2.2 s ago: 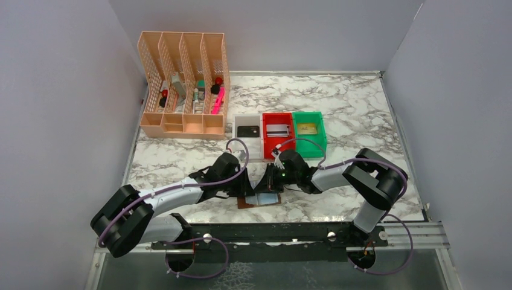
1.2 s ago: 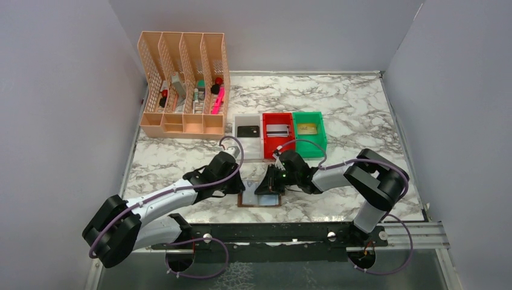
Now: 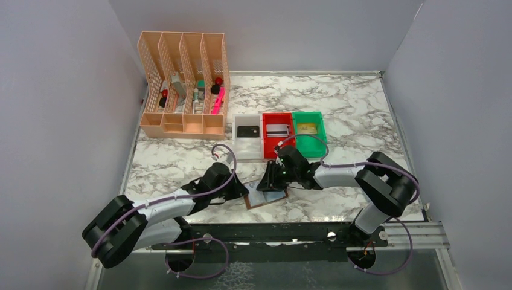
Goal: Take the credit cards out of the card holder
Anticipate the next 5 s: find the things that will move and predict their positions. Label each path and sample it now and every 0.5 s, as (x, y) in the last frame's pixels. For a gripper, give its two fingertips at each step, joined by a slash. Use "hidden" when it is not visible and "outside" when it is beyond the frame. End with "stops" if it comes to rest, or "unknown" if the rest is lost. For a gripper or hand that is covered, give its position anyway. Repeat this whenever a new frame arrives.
robot's right gripper: (258, 189)/(262, 190) (257, 190)/(261, 191) (259, 193)/(259, 193) (257, 192)/(257, 192) (257, 195)/(261, 196) (256, 202)/(260, 203) (255, 202)/(257, 203) (255, 198)/(258, 199) (258, 195)/(263, 196) stops

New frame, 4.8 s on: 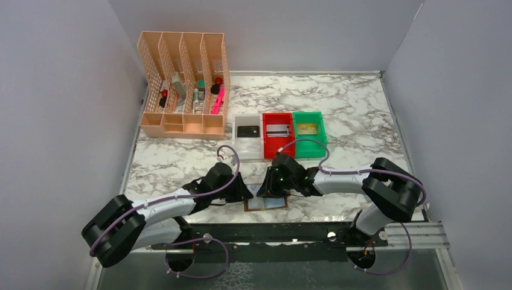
robot's right gripper: (258, 195)/(262, 196) (259, 194)/(265, 195) (259, 194)/(264, 195) (258, 195)/(263, 196) (263, 196)/(263, 196) (268, 196)/(268, 196) (267, 198)/(270, 199) (267, 203)/(267, 203) stops

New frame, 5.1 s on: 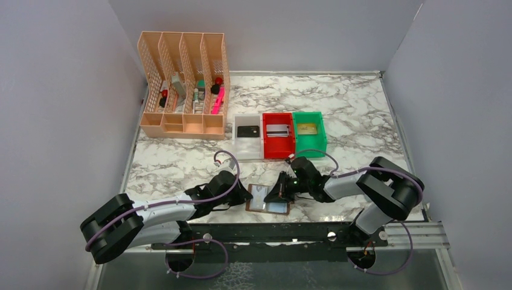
brown card holder: (268, 199) (269, 197) (268, 198) (268, 199) (267, 198) (266, 194) (266, 191) (266, 191) (266, 190) (268, 189) (270, 188)
robot's left gripper: (252, 197)/(252, 197) (252, 198)/(252, 198) (252, 198)/(252, 198) (253, 197)/(253, 197) (251, 197)/(251, 197) (250, 197)/(250, 197) (250, 197)/(250, 197) (250, 199)/(250, 199) (250, 197)/(251, 197) (259, 192)/(262, 192) (274, 182)/(278, 182)
robot's right gripper: (265, 200)/(265, 200) (271, 199)/(271, 199) (264, 202)/(268, 203) (262, 204)/(265, 205) (261, 199)/(263, 200) (260, 195)/(263, 196) (262, 194)/(262, 194) (263, 187)/(263, 187) (266, 186)/(269, 186) (270, 184)/(274, 183) (270, 184)/(275, 184)

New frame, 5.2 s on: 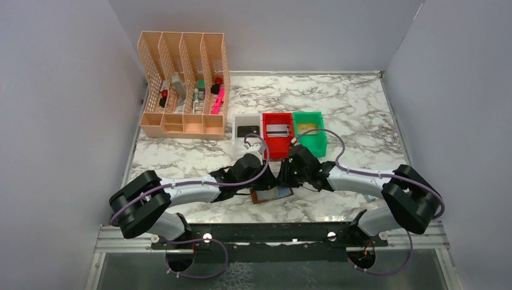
gold credit card: (270, 187) (269, 188) (273, 188) (273, 187) (271, 188) (267, 189) (262, 189) (261, 189) (262, 189) (261, 189) (258, 187)
robot's left gripper: (275, 182)/(279, 182) (269, 183)/(278, 183) (264, 184)/(277, 184) (264, 187)/(273, 187) (265, 188)/(268, 187) (261, 189)/(261, 189) (255, 188)/(255, 188) (256, 188)/(256, 188) (257, 190)/(260, 189) (260, 190)/(263, 188) (257, 187)/(257, 187)
robot's right gripper: (275, 183)/(281, 183) (287, 179)/(293, 180) (277, 181)/(282, 182) (276, 188)/(279, 188) (276, 188)/(279, 188) (276, 188)/(278, 188) (275, 187)/(278, 187) (266, 184)/(271, 185) (266, 188)/(270, 189) stops

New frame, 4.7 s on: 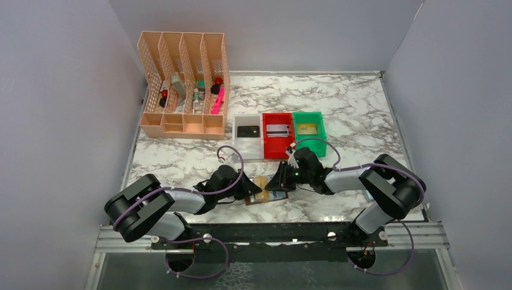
gold credit card: (261, 189) (254, 180) (254, 170) (262, 167) (266, 164) (293, 130) hidden hidden hidden hidden hidden
robot's left gripper: (260, 190)/(262, 190) (250, 180)/(250, 180) (255, 173)/(255, 173) (261, 168)/(261, 168) (263, 169)/(263, 169) (250, 174)/(261, 173) (242, 180)/(255, 179) (238, 183)/(252, 180) stops
robot's right gripper: (266, 189)/(269, 190) (268, 189)/(272, 189) (269, 160)/(276, 160) (265, 170)/(267, 169) (266, 168)/(266, 168) (290, 131)/(290, 131) (310, 127)/(310, 127) (308, 125)/(308, 125) (308, 127)/(309, 126) (306, 131)/(309, 125) (306, 124)/(313, 115)

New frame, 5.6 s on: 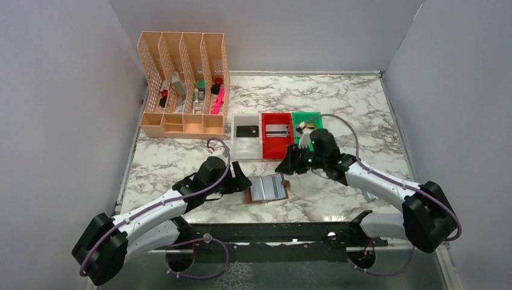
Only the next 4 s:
robot's left gripper: (239, 185)/(251, 183) (250, 176)/(255, 176) (264, 190)/(265, 190) (260, 193)/(260, 193) (258, 193)/(258, 193) (254, 190)/(254, 190) (241, 182)/(241, 182) (235, 184)/(242, 183) (241, 190)/(245, 189)
robot's right gripper: (276, 169)/(283, 168) (272, 188)/(278, 188) (272, 189)/(277, 189) (269, 188)/(273, 189) (265, 187)/(269, 189) (261, 186)/(265, 187) (245, 183)/(249, 184) (260, 183)/(268, 183) (264, 188)/(272, 189)

